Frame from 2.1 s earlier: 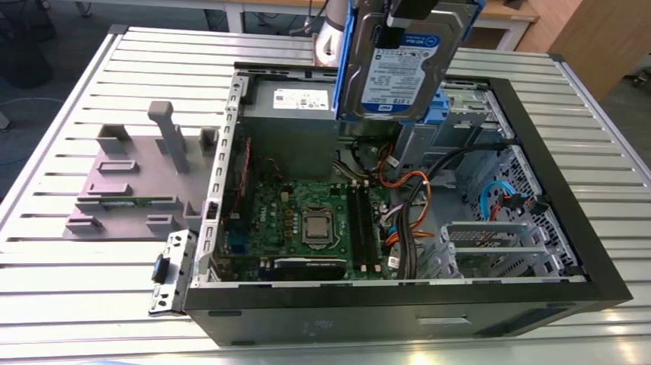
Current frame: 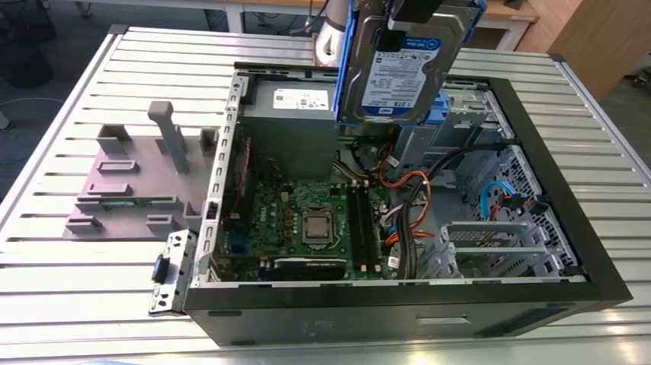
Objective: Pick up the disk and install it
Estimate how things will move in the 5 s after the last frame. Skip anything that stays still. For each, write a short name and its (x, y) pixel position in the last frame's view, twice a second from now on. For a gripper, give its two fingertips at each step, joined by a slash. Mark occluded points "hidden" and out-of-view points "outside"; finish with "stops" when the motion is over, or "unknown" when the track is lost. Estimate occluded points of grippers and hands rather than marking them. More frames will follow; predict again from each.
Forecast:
gripper: (380, 29)/(384, 47) (380, 29)/(384, 48) (381, 30)/(385, 48) (381, 31)/(385, 49) (381, 32)/(385, 51) (381, 34)/(386, 52) (382, 35)/(386, 53) (382, 36)/(386, 55) (382, 37)/(386, 56) stops

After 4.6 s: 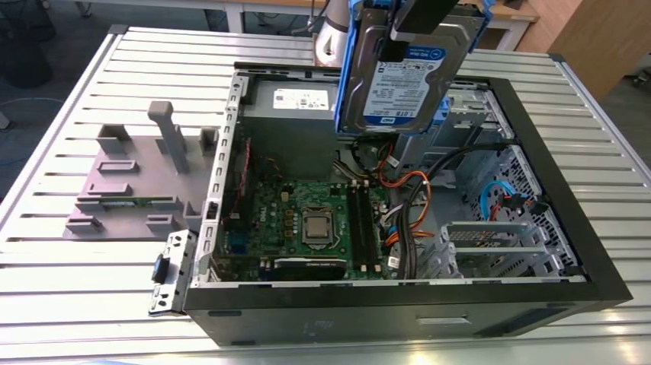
hard disk in blue caddy: (407, 70) (408, 72) (408, 75) (409, 77) (410, 80) (410, 82) (411, 84) (412, 88) (413, 93) (414, 97) (414, 100)
gripper: (382, 38)/(387, 57) (384, 44)/(388, 64) (384, 45)/(388, 65) (384, 46)/(389, 66) (385, 48)/(389, 69) (386, 51)/(390, 71) (386, 53)/(391, 74) (386, 57)/(391, 78) (387, 62)/(391, 83) (387, 66)/(391, 87) (388, 71)/(392, 92)

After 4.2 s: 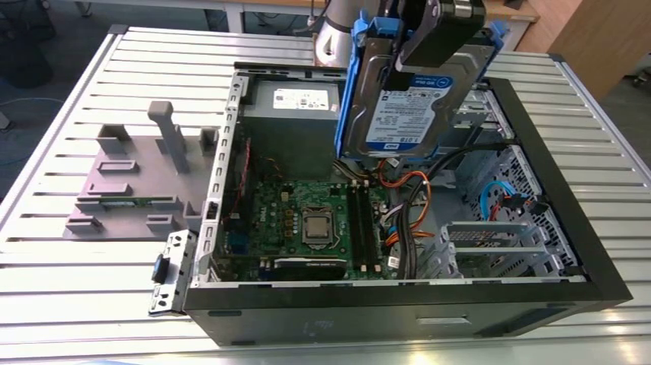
hard disk in blue caddy: (413, 94) (414, 98) (415, 102) (416, 106) (417, 110) (418, 114) (419, 119) (421, 125) (422, 131) (424, 137) (430, 141)
gripper: (387, 64)/(391, 85) (387, 68)/(392, 89) (388, 72)/(393, 94) (389, 76)/(394, 98) (390, 79)/(394, 102) (391, 83)/(396, 106) (392, 89)/(397, 112) (394, 96)/(399, 121) (395, 103)/(401, 129) (396, 106)/(401, 132) (400, 110)/(405, 136)

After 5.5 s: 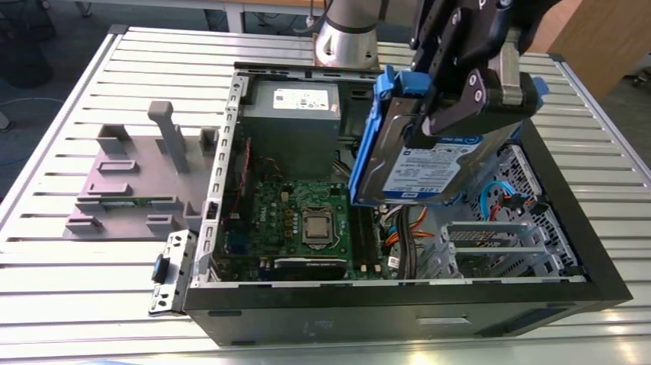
hard disk in blue caddy: (438, 146) (446, 150) (454, 155) (461, 159) (465, 163) (469, 167) (474, 171) (477, 175) (480, 178) (482, 181) (485, 185)
gripper: (410, 114)/(415, 141) (420, 118)/(426, 145) (428, 122)/(434, 150) (433, 127)/(440, 155) (436, 131)/(443, 159) (440, 135)/(446, 164) (443, 139)/(450, 169) (446, 143)/(453, 173) (448, 146)/(455, 176) (450, 148)/(457, 179) (452, 151)/(460, 181)

